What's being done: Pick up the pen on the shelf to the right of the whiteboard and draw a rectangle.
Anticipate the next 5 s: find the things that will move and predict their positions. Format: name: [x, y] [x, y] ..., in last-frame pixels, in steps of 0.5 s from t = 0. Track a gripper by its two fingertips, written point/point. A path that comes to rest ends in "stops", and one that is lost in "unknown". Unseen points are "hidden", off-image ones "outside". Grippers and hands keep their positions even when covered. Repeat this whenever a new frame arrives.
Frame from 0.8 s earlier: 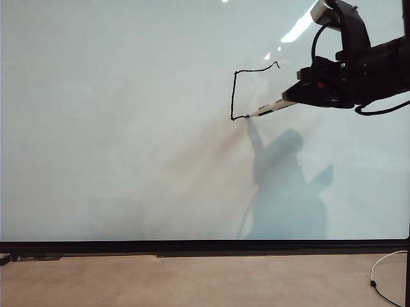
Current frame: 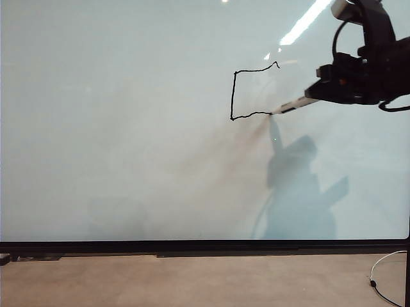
white marker pen with black tip: [300, 103] [306, 104] [309, 101] [312, 89] [316, 94] [311, 98] [302, 100] [299, 98] [302, 87] [303, 81] [303, 72]
robot's right gripper: [310, 94]/[314, 94] [317, 94]/[320, 94] [319, 95]/[323, 95] [321, 76]/[325, 76] [327, 84]/[330, 82] [318, 92]/[320, 90] [310, 88]/[312, 86] [306, 87]/[309, 85] [310, 75]/[313, 72] [311, 68]/[314, 65] [311, 56]/[314, 54]

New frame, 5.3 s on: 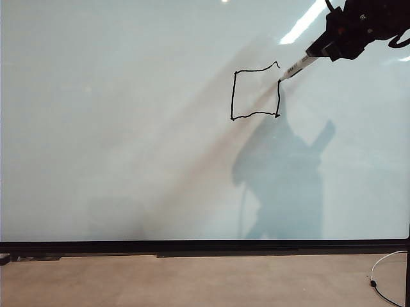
white marker pen with black tip: [304, 63] [305, 53] [307, 47] [324, 39] [369, 37] [406, 48] [409, 56] [409, 68] hidden hidden hidden
robot's right gripper: [312, 50]/[315, 48] [313, 40]/[316, 38] [314, 35]/[317, 33] [330, 30]/[334, 27] [386, 19]/[390, 17] outside outside outside outside outside outside

